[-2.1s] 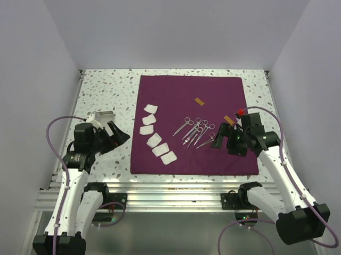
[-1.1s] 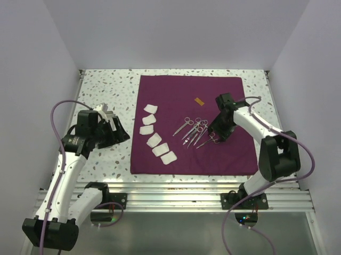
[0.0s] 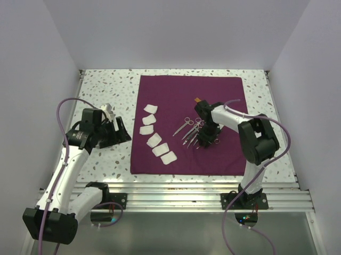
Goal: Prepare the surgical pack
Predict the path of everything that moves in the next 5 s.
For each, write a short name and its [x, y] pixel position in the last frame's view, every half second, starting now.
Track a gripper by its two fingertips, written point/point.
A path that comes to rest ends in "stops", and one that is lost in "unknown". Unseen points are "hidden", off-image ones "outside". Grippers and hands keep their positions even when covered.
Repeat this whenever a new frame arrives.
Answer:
small steel forceps: [208, 141] [209, 141] [200, 139] [173, 137] [152, 135] [139, 132] [112, 129] [102, 130] [103, 132] [105, 134] [106, 134]
robot's left gripper: [116, 142]/[130, 138] [116, 143]/[130, 139] [123, 140]/[137, 136] [142, 139]/[151, 132] [147, 138]/[153, 132] [144, 126]/[144, 126] [103, 124]/[103, 124] [100, 116]/[100, 116] [101, 120]/[101, 120] [101, 125]/[106, 126] [99, 121]/[112, 120]
robot's right gripper: [201, 144]/[205, 147] [203, 146]/[204, 146] [204, 140]/[205, 141] [168, 149]/[168, 149] [156, 150]/[157, 149] [156, 149]/[166, 145] [180, 153]/[190, 149] [187, 150]/[198, 148] [190, 148]/[200, 146] [189, 140]/[200, 140] [195, 128]/[205, 131]

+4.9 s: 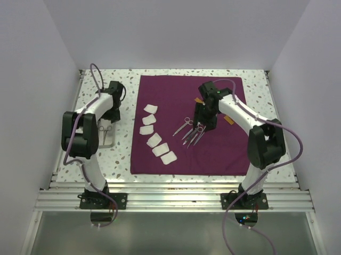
long steel forceps: [204, 132] [204, 132] [204, 132] [205, 133] [206, 134] [208, 138] [207, 144] [207, 144] [208, 144] [211, 143] [202, 141]
robot's left gripper: [99, 123]/[111, 122] [103, 121]/[116, 118] [109, 123]/[121, 119] [110, 122]/[122, 119] [116, 122]/[128, 118] [141, 117]/[151, 112] [149, 120]/[159, 116] [149, 121]/[159, 117] [149, 122]/[159, 117] [150, 122]/[160, 117] [158, 122]/[168, 117]
robot's right gripper: [194, 128]/[204, 131] [201, 130]/[206, 131] [201, 133]/[205, 135] [201, 134]/[204, 135] [205, 138]/[206, 138] [208, 141]/[208, 141] [204, 142]/[211, 143] [203, 140]/[210, 141] [207, 141]/[208, 141] [211, 138]/[211, 138] [204, 136]/[204, 136]

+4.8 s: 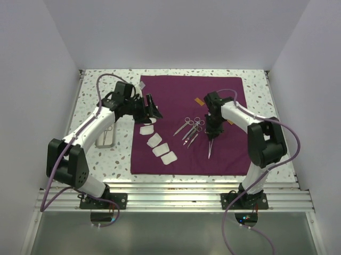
long steel forceps: [212, 142] [189, 139] [184, 138] [183, 137] [138, 125] [116, 121] [113, 123] [110, 126] [109, 129] stops
robot's left gripper: [152, 121]/[162, 117] [169, 124]/[178, 119] [173, 124]/[179, 120] [179, 124]/[179, 124] [140, 116]/[140, 116] [98, 108]/[98, 108] [103, 112]/[103, 112] [107, 117]/[107, 117] [107, 119]/[110, 118] [104, 120]/[112, 118] [98, 114]/[108, 110]
robot's right gripper: [210, 139]/[210, 139] [189, 136]/[189, 136] [183, 134]/[183, 134] [181, 134]/[181, 134] [186, 134]/[192, 133] [191, 148]/[198, 147] [191, 149]/[198, 147] [191, 150]/[197, 149] [194, 142]/[200, 143] [192, 128]/[198, 130] [192, 130]/[196, 131]

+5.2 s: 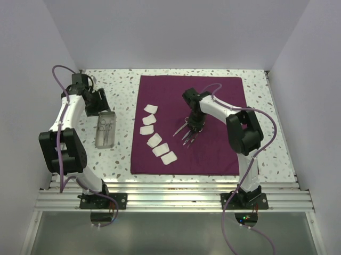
blunt steel scissors: [193, 134] [194, 135] [192, 129] [186, 126] [176, 127] [165, 128] [121, 117] [105, 121] [106, 127] [108, 131] [110, 133]
robot's left gripper: [99, 114]/[110, 110] [109, 114]/[119, 111] [127, 111]/[136, 107] [155, 109]/[162, 105] [167, 118]/[173, 114] [169, 117]/[169, 117] [111, 103]/[111, 103] [104, 113]/[104, 113] [110, 120]/[110, 120] [112, 124]/[113, 123] [108, 123]/[115, 120]
robot's right gripper: [193, 131]/[196, 132] [195, 132]/[196, 133] [197, 131]/[198, 131] [177, 127]/[178, 127] [171, 125]/[172, 125] [169, 126]/[173, 126] [181, 136]/[188, 135] [187, 136]/[195, 135] [185, 138]/[193, 137] [182, 129]/[190, 130] [183, 122]/[190, 124]

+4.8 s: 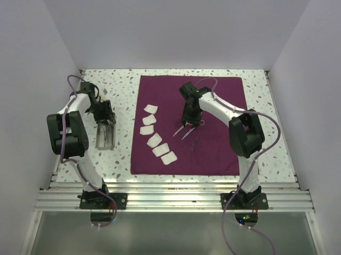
steel needle holder: [183, 126] [183, 126] [183, 126] [183, 127] [183, 125] [177, 126] [160, 127] [135, 124] [110, 121] [103, 125] [104, 130]
robot's left gripper: [109, 124]/[116, 122] [103, 116]/[112, 112] [103, 114]/[112, 111] [109, 116]/[118, 113] [114, 114]/[123, 111] [153, 118]/[160, 113] [166, 121]/[171, 117] [151, 107]/[151, 107] [105, 110]/[105, 110] [106, 120]/[106, 120] [105, 123]/[105, 123]
robot's right gripper: [185, 126]/[192, 127] [181, 128]/[187, 130] [178, 130]/[183, 132] [180, 131]/[182, 132] [182, 132]/[183, 132] [178, 131]/[179, 131] [171, 133]/[172, 133] [171, 135]/[178, 134] [180, 135]/[187, 134] [180, 136]/[187, 136] [179, 137]/[186, 137]

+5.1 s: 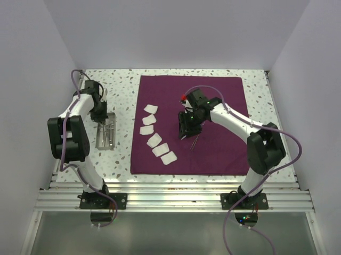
pointed steel scissors: [193, 128] [193, 128] [193, 128] [193, 128] [193, 128] [193, 128] [194, 128] [194, 129] [187, 129] [173, 130] [163, 126]
robot's left gripper: [104, 124]/[104, 124] [101, 127]/[101, 127] [100, 126]/[101, 126] [101, 123]/[108, 122] [111, 117]/[119, 115] [121, 118]/[129, 116] [121, 117]/[129, 115] [124, 117]/[132, 115] [125, 117]/[134, 115] [139, 117]/[146, 112] [154, 118]/[159, 115]
robot's right gripper: [179, 138]/[186, 137] [179, 139]/[186, 139] [180, 138]/[187, 138] [187, 133]/[194, 134] [191, 128]/[197, 130] [190, 129]/[196, 131] [190, 130]/[194, 132] [192, 131]/[193, 132] [193, 130]/[194, 130] [175, 132]/[176, 132] [162, 131]/[163, 130]

